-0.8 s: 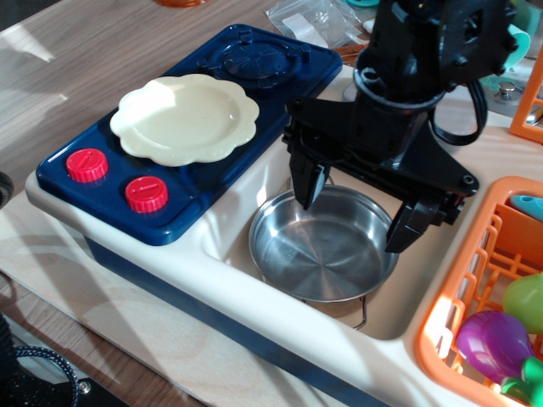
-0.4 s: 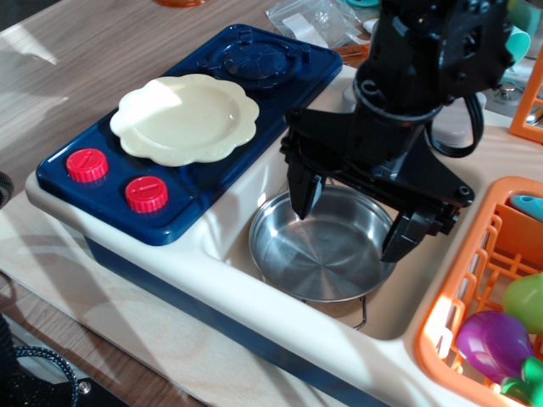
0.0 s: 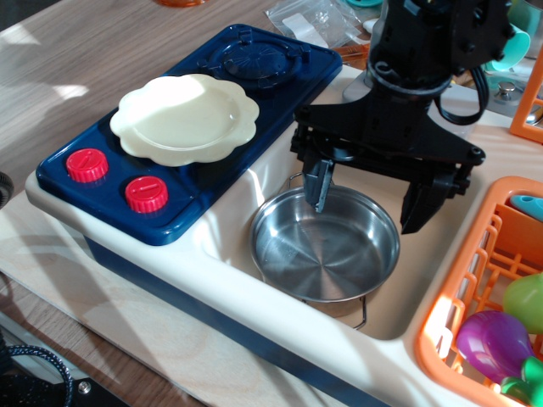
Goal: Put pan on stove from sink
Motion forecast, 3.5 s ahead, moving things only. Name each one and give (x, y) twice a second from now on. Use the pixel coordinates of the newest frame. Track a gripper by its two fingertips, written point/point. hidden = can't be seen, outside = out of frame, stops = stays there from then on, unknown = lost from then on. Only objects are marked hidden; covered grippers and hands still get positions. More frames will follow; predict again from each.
steel pan: (323, 248) (323, 248) (323, 248) (325, 245) (329, 222) (335, 195) (291, 148) (239, 55)
black robot gripper: (318, 212)/(406, 233) (327, 211)/(411, 220) (337, 233)/(418, 236) (344, 248)/(407, 246) (368, 233)/(410, 234) (396, 213)/(420, 218) (356, 174)/(376, 182) (294, 85)/(313, 100)

